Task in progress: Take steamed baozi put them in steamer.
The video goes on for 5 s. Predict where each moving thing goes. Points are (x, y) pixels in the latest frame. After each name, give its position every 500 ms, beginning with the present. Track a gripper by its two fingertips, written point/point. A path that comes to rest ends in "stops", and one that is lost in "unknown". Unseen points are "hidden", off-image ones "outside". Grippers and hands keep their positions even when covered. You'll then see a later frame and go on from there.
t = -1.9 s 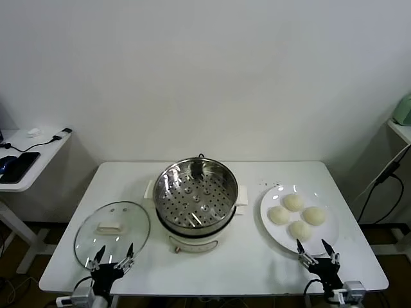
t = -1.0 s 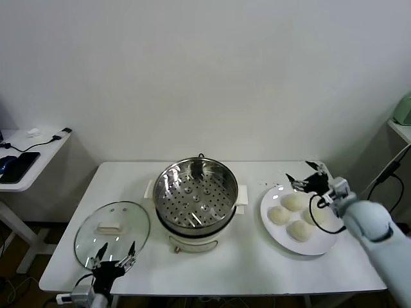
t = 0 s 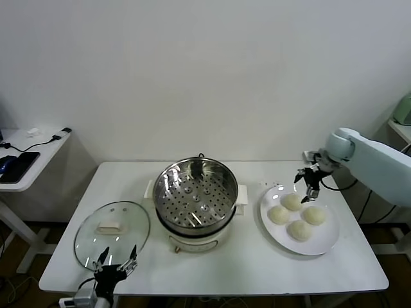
white baozi: (293, 202) (292, 202) (292, 202) (277, 190) (252, 170) (226, 158) (202, 173) (198, 179) stops
robot's left gripper: (108, 246)/(134, 243) (110, 247)/(136, 245) (111, 247)/(137, 245) (113, 248)/(139, 247) (115, 248)/(142, 247) (115, 245)/(142, 244) (118, 246)/(144, 245) (117, 246)/(144, 246) (118, 246)/(144, 245) (120, 245)/(147, 245) (117, 243)/(143, 242)
robot's right gripper: (296, 185)/(302, 205) (295, 190)/(299, 209) (293, 194)/(297, 212) (292, 194)/(295, 208) (270, 160)/(276, 175) (205, 162)/(222, 174) (193, 172)/(211, 177) (190, 178)/(209, 182) (188, 175)/(210, 181) (227, 150)/(247, 165) (281, 177)/(292, 199)

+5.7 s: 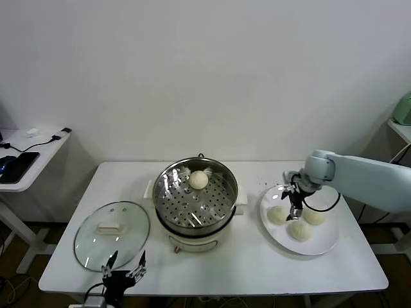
white baozi: (279, 215) (279, 215) (279, 203) (244, 200) (209, 198) (175, 196) stops
robot's right gripper: (283, 202)/(287, 223) (279, 208)/(281, 227) (278, 191)/(280, 207) (228, 154)/(230, 173) (187, 178)/(188, 197) (177, 188)/(177, 206) (178, 182)/(179, 205) (230, 155)/(234, 177) (293, 186)/(299, 208) (300, 212)/(306, 235) (299, 218)/(304, 241)

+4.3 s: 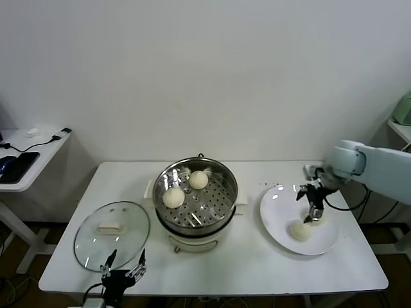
white baozi: (300, 230) (300, 230) (299, 230) (300, 230) (275, 204) (250, 179) (222, 185) (192, 213) stops
robot's right gripper: (299, 205)/(305, 228) (302, 219)/(307, 242) (298, 219)/(303, 241) (301, 222)/(305, 241) (297, 211)/(302, 228) (256, 161)/(267, 178) (202, 185)/(222, 193) (183, 211)/(203, 215) (178, 211)/(203, 217) (202, 178)/(226, 191) (284, 168)/(298, 189)

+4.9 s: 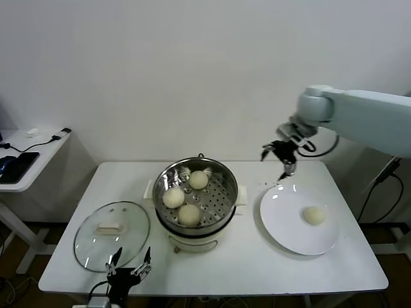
white baozi: (314, 216) (314, 216) (314, 216) (313, 213) (306, 196) (259, 171) (222, 178) (217, 191) (215, 194) stops
robot's left gripper: (121, 246)/(148, 245) (119, 244)/(147, 243) (119, 247)/(146, 246) (120, 248)/(147, 248) (119, 247)/(147, 247) (121, 241)/(149, 241) (122, 240)/(150, 240) (123, 239)/(150, 239) (122, 240)/(150, 240) (119, 235)/(146, 235) (108, 226)/(136, 224)
robot's right gripper: (269, 164)/(285, 184) (312, 190)/(322, 212) (314, 202)/(321, 223) (313, 208)/(318, 225) (306, 190)/(310, 206) (254, 156)/(258, 174) (220, 174)/(223, 192) (219, 187)/(221, 204) (213, 184)/(215, 207) (211, 150)/(209, 172) (257, 121)/(242, 139)

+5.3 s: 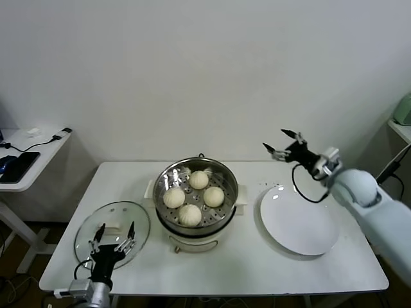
glass lid with cream handle: (112, 235) (112, 235) (112, 235) (112, 235) (112, 235) (112, 235) (111, 235) (105, 232) (103, 217) (111, 198) (156, 194)
robot's left gripper: (104, 222)/(132, 220) (96, 224)/(125, 222) (78, 221)/(107, 225) (93, 224)/(107, 235) (101, 217)/(110, 229) (104, 214)/(111, 225) (110, 217)/(112, 221) (107, 218)/(108, 219) (81, 198)/(82, 199) (103, 176)/(104, 177) (150, 171)/(151, 172)
robot's right gripper: (282, 134)/(263, 147) (313, 188)/(291, 193) (315, 209)/(292, 210) (316, 217)/(293, 217) (316, 221)/(292, 221) (315, 222)/(291, 222) (314, 223)/(290, 224) (311, 224)/(288, 225) (311, 222)/(287, 224) (310, 224)/(286, 226) (310, 227)/(286, 228)

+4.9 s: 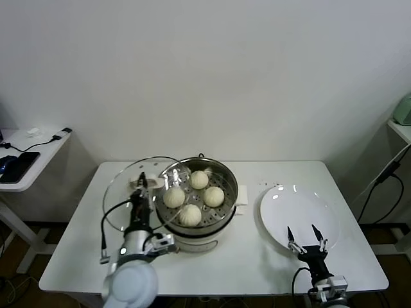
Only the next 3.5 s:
glass lid with cream handle: (147, 194) (185, 192) (195, 191) stops
robot's left gripper: (140, 172)/(141, 173) (182, 168)/(183, 170) (195, 168)/(195, 169) (195, 170)/(195, 172) (195, 172)/(195, 174) (190, 166)/(195, 179) (160, 162)/(182, 178) (105, 187)/(133, 191)
robot's right gripper: (310, 226)/(285, 228) (314, 230)/(289, 232) (317, 230)/(292, 231) (317, 228)/(292, 228) (316, 227)/(291, 227) (313, 225)/(288, 226) (307, 222)/(283, 223) (312, 221)/(286, 222)

